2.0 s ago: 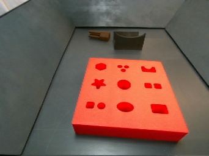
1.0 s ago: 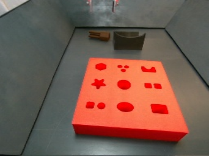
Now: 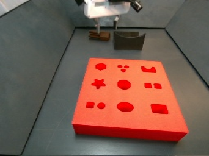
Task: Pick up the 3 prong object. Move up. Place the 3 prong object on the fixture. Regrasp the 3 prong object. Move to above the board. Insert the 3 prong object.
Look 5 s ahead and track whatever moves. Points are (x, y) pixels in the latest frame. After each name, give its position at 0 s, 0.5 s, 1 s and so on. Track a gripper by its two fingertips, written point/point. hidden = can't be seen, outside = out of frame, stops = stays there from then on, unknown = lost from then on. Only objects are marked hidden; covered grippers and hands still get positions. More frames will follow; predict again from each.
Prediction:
brown three-prong peg: (100, 36) (101, 36) (102, 36) (102, 33) (102, 30) (102, 21) (105, 13) (110, 5) (113, 0) hidden (136, 0)
gripper: (115, 29)/(100, 32) (109, 38)/(102, 41) (108, 38)/(103, 41) (108, 38)/(103, 40) (108, 35)/(103, 37) (108, 27)/(103, 29) (109, 14)/(103, 15) outside/(103, 1) outside outside outside

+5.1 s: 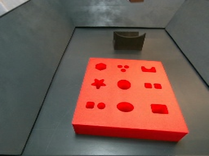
brown three-prong peg: (136, 0) (133, 1) (132, 4) (131, 11) (130, 26) (130, 32) (130, 34) stops
gripper: outside/(131, 0) (139, 4)/(129, 5) (139, 4)/(128, 5) (137, 14)/(127, 14) (135, 32)/(126, 32) (135, 37)/(126, 37) (142, 32)/(122, 32) (146, 16)/(124, 15) (150, 4)/(126, 2) (150, 2)/outside (149, 2)/outside

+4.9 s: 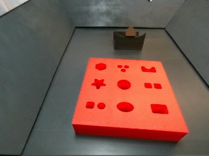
brown three-prong peg: (130, 34) (130, 34) (130, 34) (130, 34) (130, 34) (130, 34) hidden hidden hidden (131, 20) (132, 8)
gripper: (149, 2)/outside (148, 1)/outside outside outside outside (141, 12)/(119, 11) (139, 25)/(119, 24) (137, 34)/(119, 34) (134, 35)/(123, 35) (134, 24)/(125, 24) (137, 8)/(128, 9)

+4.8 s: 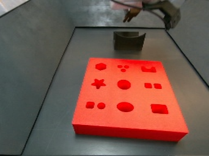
brown three-prong peg: (132, 13) (132, 1) (128, 1) (122, 0) (107, 0) (102, 0) (106, 3) (119, 9) (128, 21) (126, 36) (125, 47)
gripper: (135, 14)/(127, 15) outside outside outside outside outside outside outside (138, 23)/(123, 20) (134, 43)/(123, 38) (132, 49)/(123, 43)

